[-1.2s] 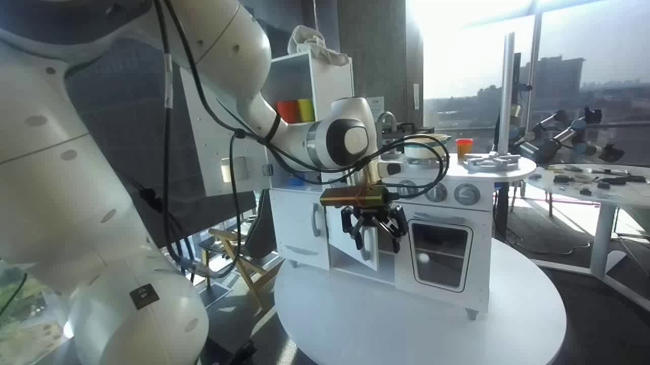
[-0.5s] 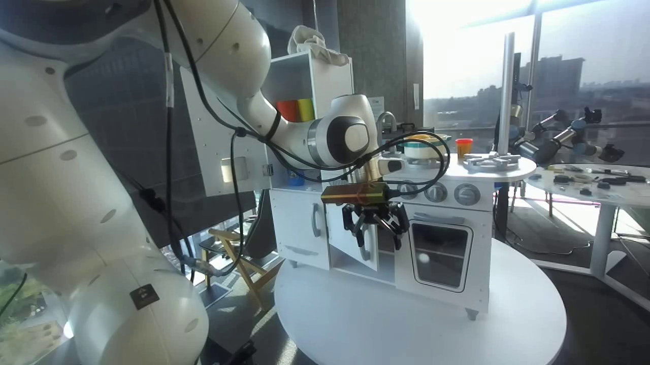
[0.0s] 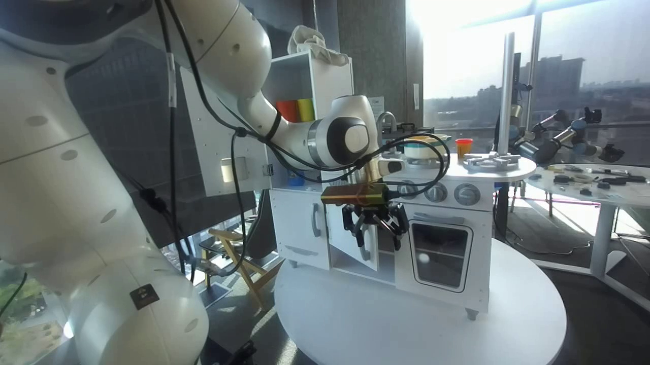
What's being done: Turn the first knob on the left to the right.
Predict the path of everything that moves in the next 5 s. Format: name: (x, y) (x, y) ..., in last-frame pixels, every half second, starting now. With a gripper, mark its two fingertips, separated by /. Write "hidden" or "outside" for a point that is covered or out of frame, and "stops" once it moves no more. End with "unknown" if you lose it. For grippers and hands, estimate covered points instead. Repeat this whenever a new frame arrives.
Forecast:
gripper: (397, 248)/(363, 246) (419, 228)/(386, 228) (427, 190)/(395, 196) (419, 184)/(388, 189) (430, 190)/(398, 196) (427, 191)/(395, 197) (419, 190)/(388, 193) (413, 191)/(383, 193) (421, 196)/(391, 199) (422, 194)/(393, 197) (417, 194)/(399, 196)

